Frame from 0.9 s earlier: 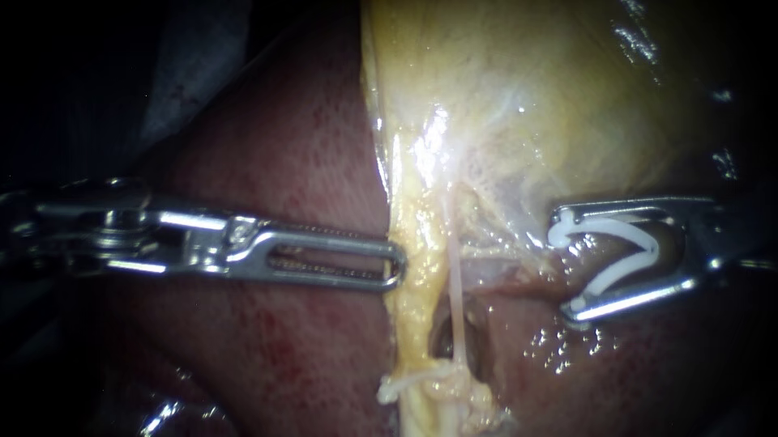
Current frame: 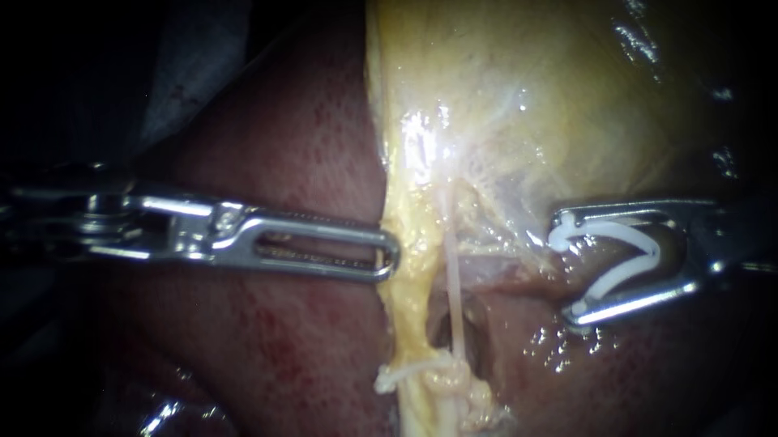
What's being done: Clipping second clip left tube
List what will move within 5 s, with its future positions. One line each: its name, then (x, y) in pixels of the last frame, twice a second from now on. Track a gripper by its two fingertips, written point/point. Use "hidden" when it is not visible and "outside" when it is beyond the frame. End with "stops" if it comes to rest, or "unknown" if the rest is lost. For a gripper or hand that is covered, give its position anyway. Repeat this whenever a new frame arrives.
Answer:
white surgical clip: (604, 267) (595, 270) (580, 280) (523, 313) (481, 333) (447, 340) (414, 348) (391, 354) (385, 361) (381, 365) (381, 367)
yellow cystic duct: (412, 294) (390, 296) (372, 297) (374, 299) (376, 300) (378, 301) (379, 303) stops
left gripper: (399, 255)/(390, 259) (366, 266)/(360, 265) (342, 274)/(337, 271) (349, 276)/(343, 272) (353, 277)/(347, 274) (357, 279)/(350, 276) (360, 282)/(353, 278) (363, 283)/(356, 279) stops
right gripper: (554, 217)/(566, 323) (545, 219)/(556, 328) (530, 228)/(541, 339) (472, 264)/(481, 370) (434, 290)/(439, 387) (403, 303)/(406, 391) (371, 315)/(373, 396) (351, 326)/(350, 399) (347, 333)/(343, 401) (344, 341)/(340, 397) (345, 349)/(341, 386)

